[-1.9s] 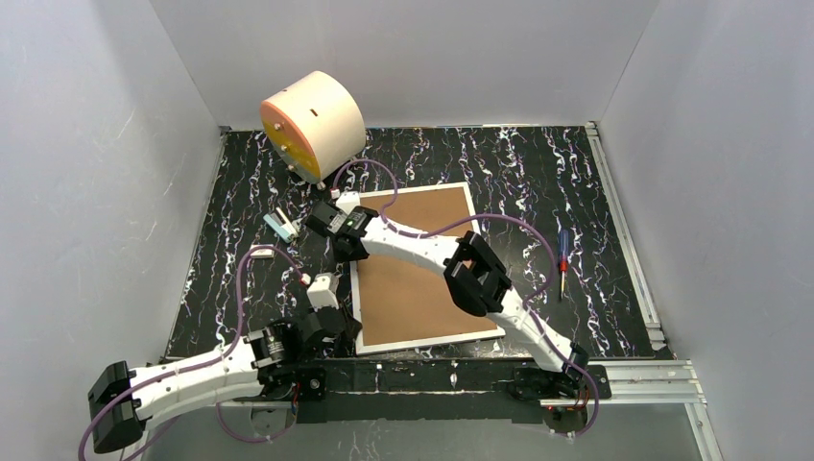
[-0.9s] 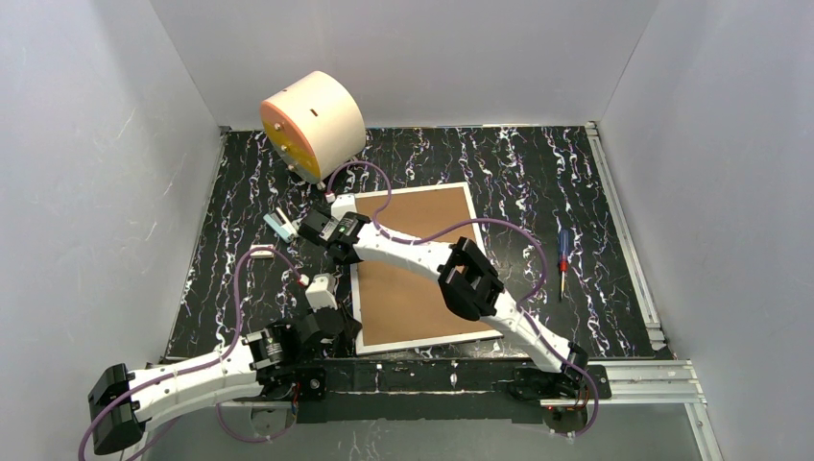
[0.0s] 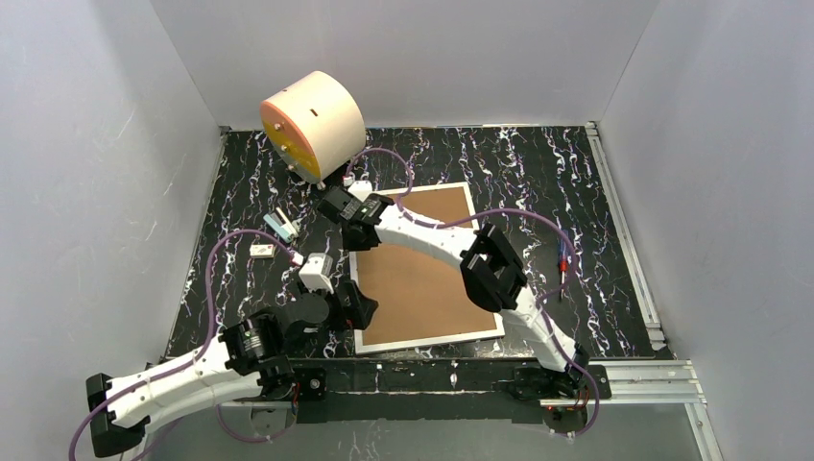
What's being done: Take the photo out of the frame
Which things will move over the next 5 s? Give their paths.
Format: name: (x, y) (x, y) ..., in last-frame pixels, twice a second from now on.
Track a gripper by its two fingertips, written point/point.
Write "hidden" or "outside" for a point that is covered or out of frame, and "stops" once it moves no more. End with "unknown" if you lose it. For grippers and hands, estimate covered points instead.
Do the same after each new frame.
robot's left gripper: (345, 299)/(377, 301) (333, 306)/(364, 302) (336, 326)/(365, 326) (357, 327)/(366, 327) (359, 319)/(365, 320) (362, 314)/(368, 314) (362, 313)/(368, 314) (366, 310)/(369, 310) (333, 262)/(364, 258) (351, 244)/(379, 242) (358, 243)/(370, 242)
robot's right gripper: (357, 248)/(357, 248) (346, 244)/(355, 244) (350, 251)/(361, 250) (374, 255)/(390, 255) (409, 298)/(425, 294) (393, 346)/(402, 320) (394, 357)/(400, 328) (393, 336)/(401, 310) (387, 337)/(406, 312) (381, 341)/(404, 323) (384, 347)/(406, 330)

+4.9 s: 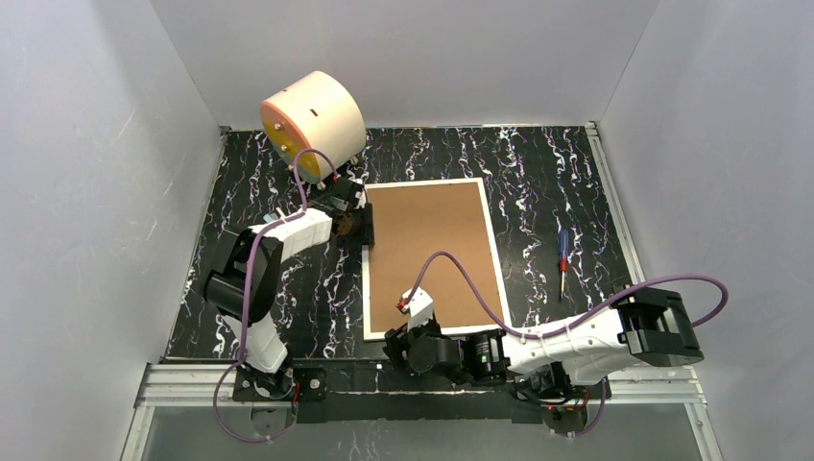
white picture frame: (430, 255) (430, 255) (428, 256) (429, 254) (430, 253) (439, 247) (436, 229) (434, 223) (419, 216) (410, 217) (411, 232)
brown backing board: (430, 255) (430, 255) (428, 256) (429, 254) (430, 253) (439, 247) (438, 229) (439, 224) hidden hidden hidden
robot's left gripper: (356, 243)/(371, 242) (362, 241)/(367, 241) (360, 246)/(365, 245) (361, 242)/(366, 241) (363, 236)/(367, 236) (355, 229)/(374, 228) (294, 194)/(331, 181) (295, 231)/(331, 216) (311, 247)/(343, 232) (322, 252)/(352, 238) (325, 270)/(355, 256)
robot's right gripper: (384, 346)/(407, 330) (386, 349)/(409, 331) (383, 352)/(400, 325) (383, 341)/(394, 315) (387, 323)/(389, 317) (399, 315)/(400, 311) (394, 291)/(398, 287) (400, 286)/(408, 280) (410, 277)/(422, 270) (433, 280)/(441, 278) (448, 301)/(452, 303)

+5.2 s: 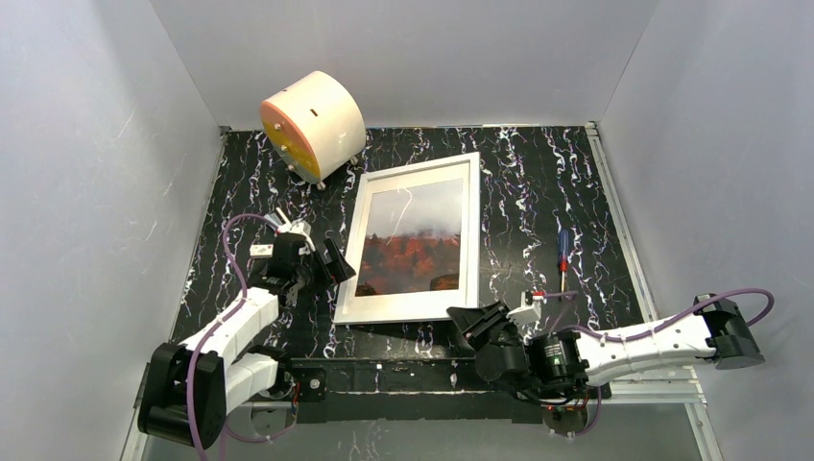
white picture frame: (412, 239) (416, 243) (420, 246) (421, 247) (420, 249) (418, 252) (416, 253) stops
cream mat border: (412, 239) (416, 243) (420, 246) (421, 247) (420, 249) (418, 252) (416, 253) stops
robot's left gripper: (324, 284)/(354, 271) (328, 281)/(357, 268) (330, 280)/(358, 267) (331, 280)/(359, 267) (333, 280)/(360, 267) (336, 279)/(363, 267) stops
robot's right gripper: (452, 308)/(455, 311) (459, 315)/(464, 321) (469, 317)/(481, 325) (469, 317)/(481, 326) (467, 321)/(481, 330) (465, 324)/(478, 333) (461, 326)/(475, 337) (457, 325)/(473, 337) (458, 328)/(478, 341) (454, 292)/(479, 305) (465, 280)/(489, 289)

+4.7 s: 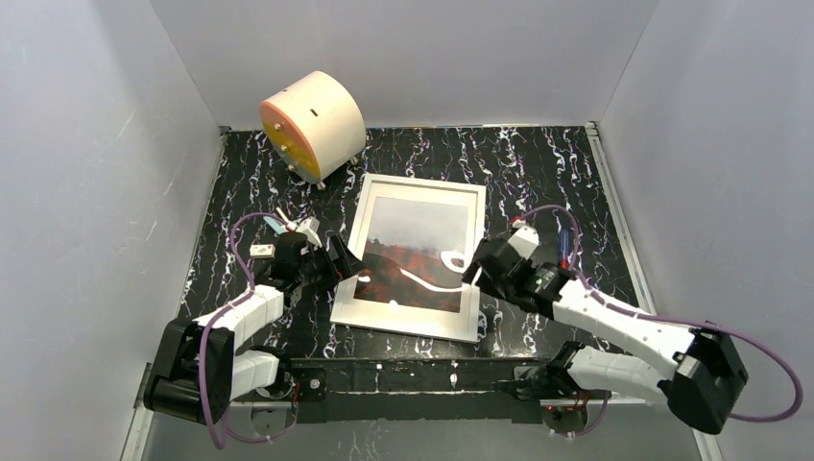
white picture frame: (412, 256) (412, 256) (411, 255) (407, 243) (409, 245) (404, 245) (394, 243) (384, 243) (383, 265) (369, 275) (364, 276)
robot's left gripper: (340, 277)/(365, 266) (339, 278)/(365, 267) (339, 278)/(365, 267) (339, 272)/(369, 265) (341, 282)/(363, 283) (332, 275)/(365, 276) (313, 267)/(353, 265) (296, 247)/(339, 242) (301, 250)/(344, 247) (318, 259)/(358, 257) (336, 287)/(372, 286)
robot's right gripper: (467, 273)/(493, 284) (462, 284)/(482, 290) (473, 287)/(476, 288) (472, 273)/(476, 274) (475, 274)/(480, 275) (471, 267)/(476, 268) (464, 256)/(469, 256) (447, 263)/(452, 263) (454, 279)/(459, 280) (434, 290)/(439, 290) (420, 296)/(442, 296)

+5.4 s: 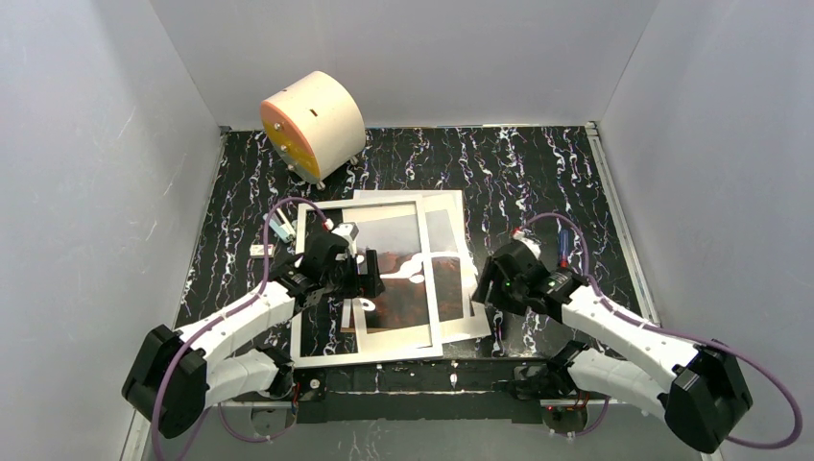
white picture frame: (364, 276) (364, 276) (362, 275) (360, 274) (354, 273) (349, 274) (347, 275) (347, 275) (347, 275) (345, 274) (340, 271)
cream mat border: (411, 271) (408, 271) (398, 271) (389, 270) (388, 269) (383, 270) (380, 270) (380, 270) (380, 270) (377, 269) (372, 267)
robot's left gripper: (350, 287)/(384, 287) (356, 288)/(389, 288) (357, 289)/(389, 289) (357, 287)/(390, 288) (375, 285)/(405, 288) (373, 284)/(406, 287) (363, 292)/(396, 295) stops
robot's right gripper: (473, 297)/(496, 305) (474, 314)/(488, 320) (460, 305)/(462, 306) (453, 316)/(453, 316) (445, 304)/(445, 304) (436, 313)/(436, 313) (438, 310)/(447, 314) (433, 331)/(444, 338) (434, 321)/(437, 324) (424, 324)/(428, 327) (417, 317)/(417, 317)

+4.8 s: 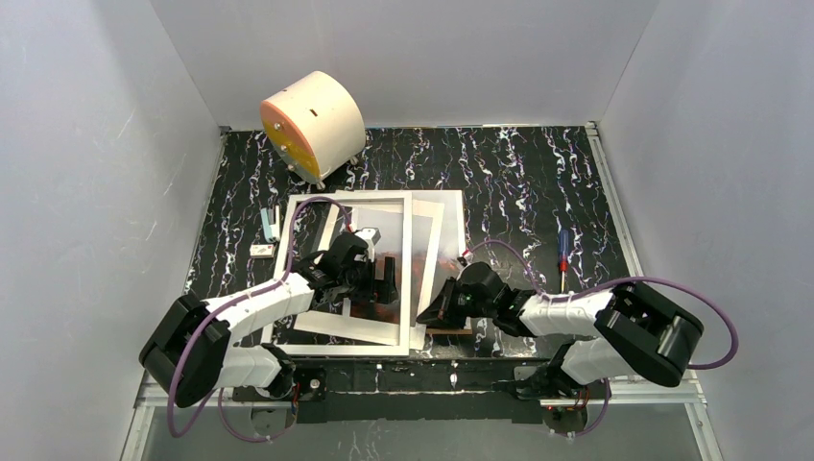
robot's right gripper: (418, 318)/(418, 318) (403, 312)/(404, 313) (414, 315)/(425, 318) (416, 328)/(428, 335) (438, 307)/(454, 315) (455, 318)/(471, 324) (445, 311)/(460, 319) (450, 314)/(466, 321) (456, 320)/(472, 327) (456, 316)/(470, 321) (455, 313)/(470, 318)

